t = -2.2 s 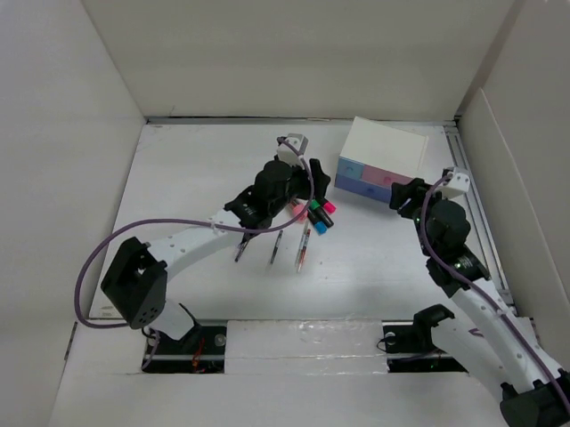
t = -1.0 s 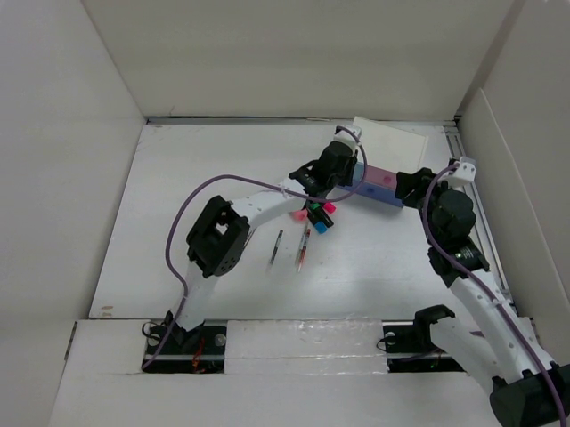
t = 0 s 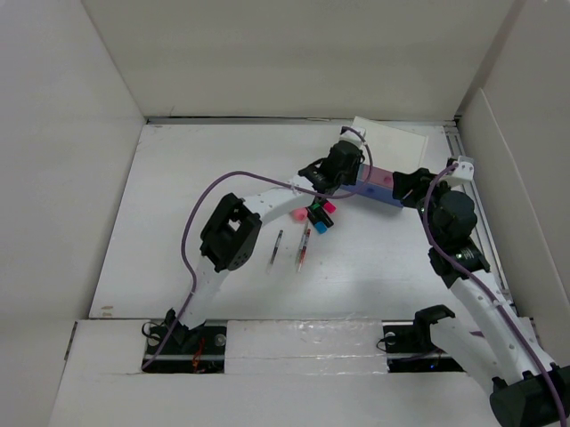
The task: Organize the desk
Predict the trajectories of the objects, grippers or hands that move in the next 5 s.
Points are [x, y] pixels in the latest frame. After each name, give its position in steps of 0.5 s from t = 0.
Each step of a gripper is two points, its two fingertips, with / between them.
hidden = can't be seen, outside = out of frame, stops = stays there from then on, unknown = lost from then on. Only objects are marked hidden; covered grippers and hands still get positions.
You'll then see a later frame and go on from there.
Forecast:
light blue drawer: [352, 165] [352, 165] [351, 167] [349, 171] [347, 177] [345, 181] stops
robot's left gripper: [346, 169]/[353, 171] [348, 171]/[353, 172] [343, 179]/[348, 180] [339, 188]/[345, 190] [336, 194]/[341, 196] [335, 197]/[340, 200] [336, 201]/[341, 203] [327, 201]/[346, 208] [300, 194]/[313, 192] [293, 215]/[309, 210] [289, 212]/[304, 206]
robot's right gripper: [396, 171]/[410, 174] [396, 171]/[409, 174] [395, 170]/[407, 172] [394, 173]/[399, 174] [385, 183]/[385, 183] [382, 181]/[382, 181] [384, 180]/[384, 180] [384, 179]/[384, 179] [386, 176]/[386, 176] [385, 176]/[385, 176] [377, 178]/[379, 178]

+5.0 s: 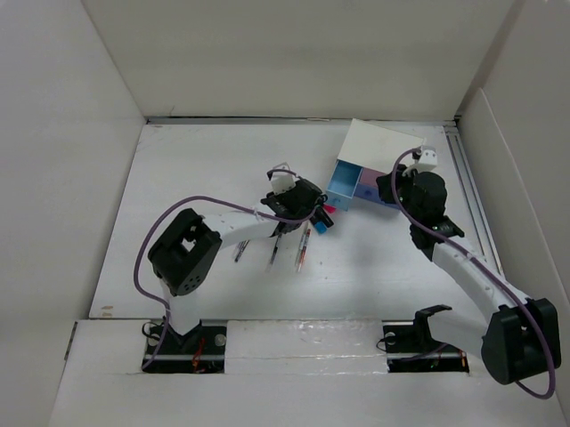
pink capped tube: hidden hidden hidden hidden hidden hidden [296, 163] [331, 174] [337, 175] [344, 176] hidden
robot's left gripper: [289, 211]/[304, 206] [288, 211]/[302, 206] [284, 212]/[298, 207] [280, 212]/[297, 207] [281, 209]/[293, 207] [278, 191]/[290, 189] [282, 173]/[295, 172] [315, 179]/[327, 180] [322, 179]/[335, 180] [329, 179]/[342, 180] [334, 176]/[347, 178]
robot's right gripper: [378, 177]/[379, 178] [372, 179]/[376, 179] [368, 179]/[375, 180] [366, 180]/[375, 180] [366, 180]/[374, 180] [367, 179]/[376, 180] [371, 177]/[379, 177] stops

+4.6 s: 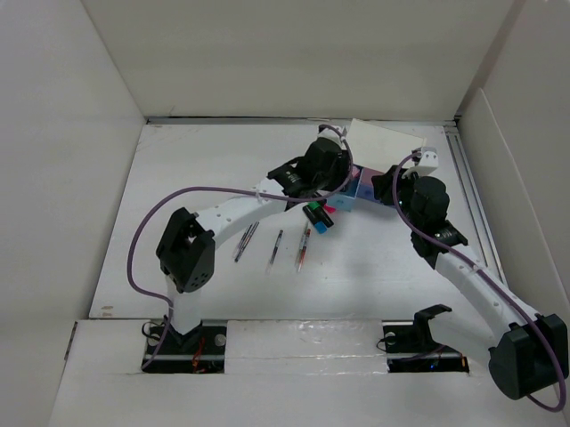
light blue drawer: [345, 185] [345, 185] [345, 185] [345, 185] [345, 185] [345, 185] [347, 180] [350, 173] hidden hidden hidden
robot's left gripper: [335, 178]/[348, 180] [334, 177]/[347, 178] [337, 177]/[350, 179] [338, 173]/[352, 175] [317, 191]/[319, 192] [333, 226]/[336, 227] [343, 205]/[345, 205] [348, 196]/[350, 197] [353, 187]/[355, 188] [350, 174]/[352, 175] [352, 170]/[354, 170]
robot's right gripper: [374, 176]/[382, 177] [373, 177]/[382, 177] [373, 177]/[381, 178] [373, 177]/[381, 178] [375, 178]/[375, 178] [373, 179]/[373, 179] [373, 179]/[373, 179] [375, 179]/[375, 179] [382, 164]/[382, 164] [383, 168]/[383, 168] [387, 177]/[387, 177]

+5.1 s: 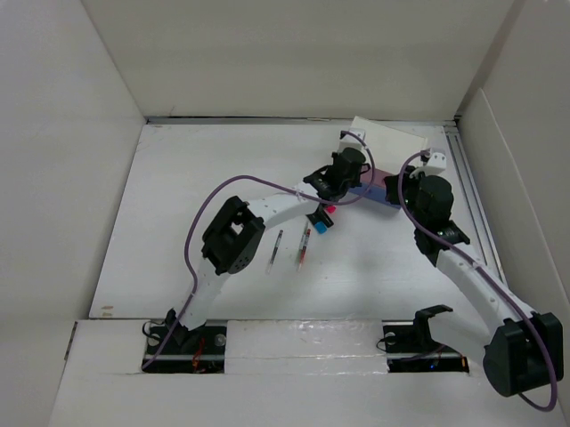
pink drawer: [386, 178] [384, 179] [384, 179] [384, 179] [384, 179] [383, 180] [378, 185] [375, 188] [372, 190] stops
robot's left gripper: [351, 170]/[355, 171] [356, 178]/[368, 181] [380, 182]/[391, 185] [375, 184]/[384, 186] [378, 180]/[387, 182] [379, 181]/[384, 183] [372, 188]/[377, 190] [366, 196]/[371, 198] [360, 202]/[365, 204] [358, 205]/[363, 207] [352, 206]/[364, 209]
robot's right gripper: [387, 177]/[387, 177] [390, 172]/[396, 173] [414, 162]/[414, 162] [409, 163]/[413, 163] [404, 164]/[408, 164] [405, 167]/[405, 167] [402, 172]/[402, 172] [394, 182]/[394, 182] [387, 182]/[387, 182] [384, 177]/[384, 177] [381, 173]/[384, 174]

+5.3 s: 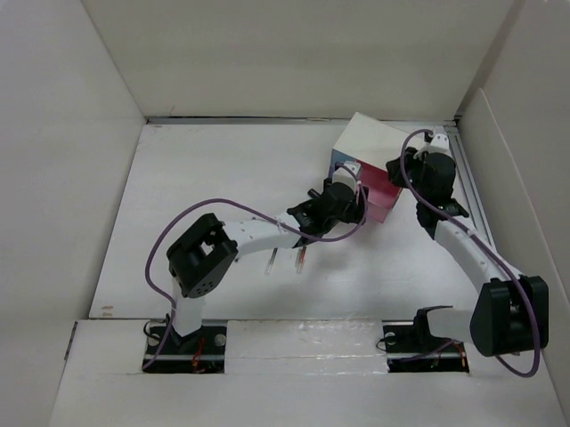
red pen: [304, 251] [304, 251] [304, 251] hidden hidden hidden hidden hidden hidden [363, 192] [373, 180]
clear green pen: [302, 242] [302, 242] [302, 242] hidden [283, 239] [281, 239] [279, 239] [279, 239] hidden [279, 239] [279, 239]
robot's left gripper: [346, 201]/[366, 207] [325, 188]/[328, 188] [287, 229]/[291, 229] [305, 244]/[308, 244] [306, 246]/[309, 247] [302, 240]/[309, 240] [296, 242]/[303, 243] [296, 242]/[299, 243] [321, 217]/[324, 217] [371, 176]/[373, 175] [372, 171]/[374, 170]
robot's right gripper: [388, 163]/[391, 163] [392, 159]/[392, 159] [373, 186]/[373, 186] [369, 191]/[369, 191] [369, 191]/[369, 191] [368, 192]/[368, 192] [368, 192]/[368, 192] [368, 192]/[368, 192] [388, 186]/[388, 186] [402, 190]/[402, 190] [395, 192]/[395, 192]

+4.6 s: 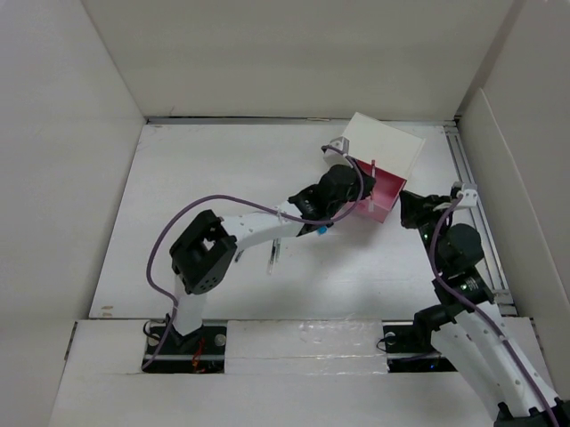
red pen: [372, 186] [373, 178] [374, 173] hidden [358, 192] stops
clear green pen: [279, 239] [279, 239] [279, 239] [279, 239] [279, 239] [279, 239] [297, 237] [317, 235] stops
clear black pen: [275, 251] [275, 251] [275, 251] [275, 251] [275, 251] hidden hidden [291, 254] [292, 254] hidden hidden
robot's left gripper: [371, 179]/[374, 179] [372, 168]/[374, 167] [369, 167]/[373, 165] [369, 168]/[374, 165] [308, 187]/[316, 185] [266, 236]/[271, 236] [271, 257]/[276, 257] [276, 253]/[285, 252] [285, 251]/[295, 251] [286, 250]/[291, 249] [284, 248]/[287, 248]
robot's right gripper: [401, 190]/[401, 190] [394, 192]/[394, 192] [394, 192]/[394, 192] [394, 192]/[394, 192] [387, 195]/[387, 195] [379, 196]/[379, 196] [376, 197]/[376, 197] [373, 198]/[373, 198] stops

